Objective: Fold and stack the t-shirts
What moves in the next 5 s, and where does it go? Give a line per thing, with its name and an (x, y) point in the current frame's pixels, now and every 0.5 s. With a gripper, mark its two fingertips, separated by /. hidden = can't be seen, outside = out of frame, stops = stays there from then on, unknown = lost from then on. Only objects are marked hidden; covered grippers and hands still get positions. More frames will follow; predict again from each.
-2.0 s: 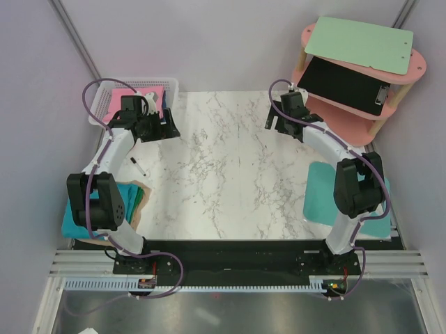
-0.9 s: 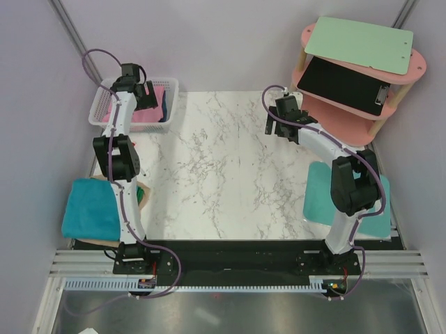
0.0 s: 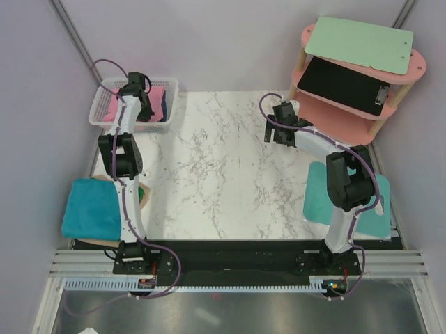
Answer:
pink t-shirt: (135, 105) (135, 105) (135, 105) (135, 105) (135, 105) (159, 111) (235, 121) (255, 159) (237, 172) stops
robot's left gripper: (146, 121)/(146, 121) (138, 92)/(138, 92) (134, 92)/(155, 86) (142, 119)/(162, 113) (151, 121)/(151, 121) (145, 76)/(145, 76) (238, 71)/(238, 71) (198, 149)/(198, 149) (184, 147)/(208, 143) (244, 148)/(264, 152) (253, 156)/(265, 159)
robot's right gripper: (271, 138)/(292, 141) (271, 144)/(292, 147) (271, 148)/(292, 150) (271, 147)/(292, 150) (271, 149)/(292, 151) (271, 154)/(292, 156) (278, 148)/(299, 152) (282, 152)/(304, 156) (276, 153)/(297, 157) (289, 151)/(310, 159) (298, 144)/(318, 153)

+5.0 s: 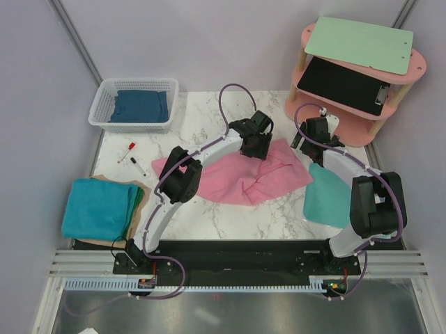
pink t-shirt: (237, 172) (237, 173) (240, 177) (233, 189) (232, 191) (232, 191) (232, 191) (232, 191) (233, 191) (235, 191) (240, 189)
robot's left gripper: (253, 157)/(264, 159) (250, 160)/(250, 160) (218, 200)/(218, 200) (192, 228)/(192, 228) (179, 235)/(202, 231) (182, 225)/(206, 222) (180, 223)/(205, 219) (179, 215)/(205, 211) (192, 181)/(215, 179) (200, 172)/(200, 172) (174, 164)/(174, 164)
robot's right gripper: (298, 144)/(318, 153) (296, 148)/(316, 157) (289, 154)/(308, 162) (284, 153)/(296, 159) (286, 158)/(293, 162) (287, 171)/(293, 174) (288, 176)/(293, 178) (292, 168)/(292, 168) (293, 154)/(293, 154) (293, 155)/(293, 155) (298, 144)/(298, 144)

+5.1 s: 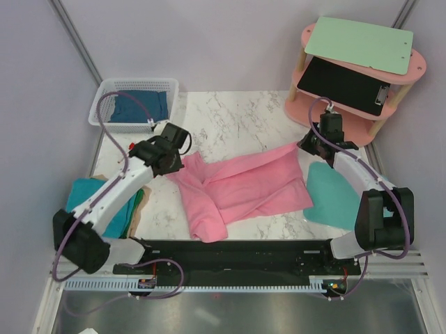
pink t-shirt: (240, 189) (236, 191) (231, 193) (231, 193) (231, 193) (230, 190) (220, 159) (223, 170) (229, 185) (235, 200) (234, 193)
robot's left gripper: (173, 167)/(173, 167) (142, 217)/(167, 206) (170, 175)/(194, 172) (189, 150)/(210, 152) (191, 158)/(206, 160) (189, 157)/(189, 157) (141, 108)/(141, 108) (78, 141)/(78, 141) (48, 145)/(48, 145) (171, 100)/(171, 100) (178, 104)/(178, 104)
robot's right gripper: (299, 144)/(299, 144) (304, 143)/(304, 143) (301, 145)/(301, 145) (299, 146)/(299, 146) (299, 147)/(299, 147) (299, 146)/(299, 146) (317, 109)/(317, 109) (361, 131)/(361, 131) (400, 161)/(400, 161) (321, 142)/(321, 142) (305, 142)/(305, 142)

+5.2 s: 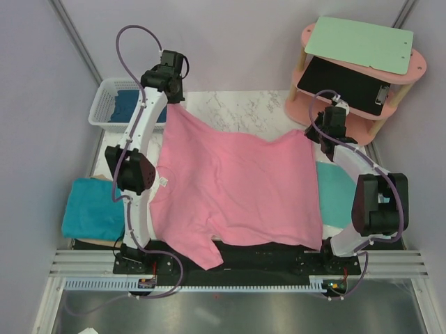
pink t-shirt: (233, 187) (235, 192) (236, 199) (236, 201) (236, 202) (236, 202) (236, 202) (236, 202) (236, 202) (235, 202) (231, 186)
robot's left gripper: (174, 102)/(174, 102) (165, 138)/(165, 138) (157, 158)/(157, 158) (165, 186)/(165, 186) (159, 186)/(183, 184) (177, 185)/(191, 184) (189, 182)/(189, 182) (200, 187)/(200, 187) (193, 187)/(195, 187) (184, 186)/(184, 186) (184, 171)/(184, 171)
robot's right gripper: (308, 130)/(308, 130) (308, 135)/(308, 135) (310, 145)/(310, 145) (309, 156)/(309, 156) (300, 162)/(319, 172) (303, 151)/(322, 161) (302, 151)/(321, 161) (301, 152)/(320, 161) (301, 163)/(301, 163) (291, 167)/(291, 167) (284, 154)/(284, 154)

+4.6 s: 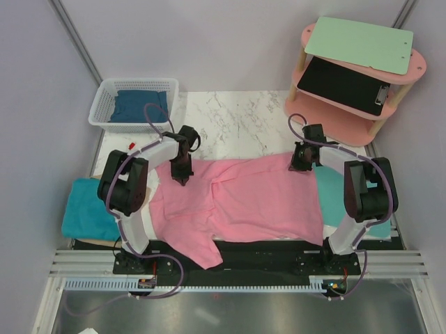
pink t-shirt: (235, 202) (230, 183) (226, 174) (223, 168) (223, 168) (223, 168) (223, 168) (223, 168) (223, 168) (225, 165) (226, 158)
robot's left gripper: (184, 184)/(184, 184) (183, 164)/(183, 164) (180, 145)/(182, 145) (171, 185)/(191, 183) (165, 211)/(186, 207) (168, 217)/(189, 214) (161, 224)/(182, 219) (170, 228)/(180, 225) (178, 226)/(178, 226) (170, 210)/(170, 210) (170, 167)/(170, 167)
robot's right gripper: (290, 169)/(290, 169) (283, 149)/(283, 149) (282, 143)/(282, 143) (290, 161)/(303, 166) (292, 203)/(303, 208) (297, 203)/(297, 203) (297, 199)/(297, 199) (290, 193)/(290, 193) (291, 190)/(291, 190) (292, 184)/(292, 184) (297, 161)/(297, 161)

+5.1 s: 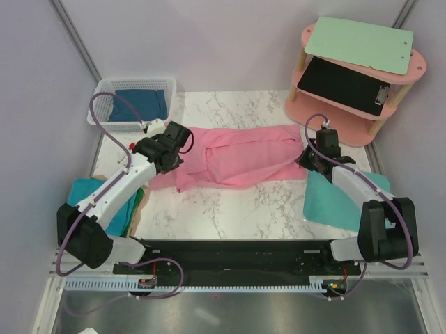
pink t-shirt: (226, 157) (225, 153) (226, 151) (226, 150) (226, 150) (226, 150) (226, 150) (226, 150) (226, 150) (230, 153) (235, 166)
robot's left gripper: (169, 164)/(169, 164) (172, 141)/(172, 141) (175, 133)/(175, 133) (166, 146)/(186, 141) (174, 156)/(191, 151) (184, 151)/(184, 151) (183, 123)/(197, 119) (187, 143)/(187, 143) (190, 164)/(190, 164) (189, 164)/(189, 164) (191, 151)/(191, 151)
robot's right gripper: (297, 160)/(297, 160) (300, 148)/(300, 148) (288, 138)/(300, 147) (287, 128)/(303, 137) (283, 134)/(300, 144) (282, 137)/(297, 147) (280, 140)/(296, 150) (274, 129)/(274, 129) (277, 134)/(277, 134) (279, 146)/(279, 146) (276, 182)/(276, 182)

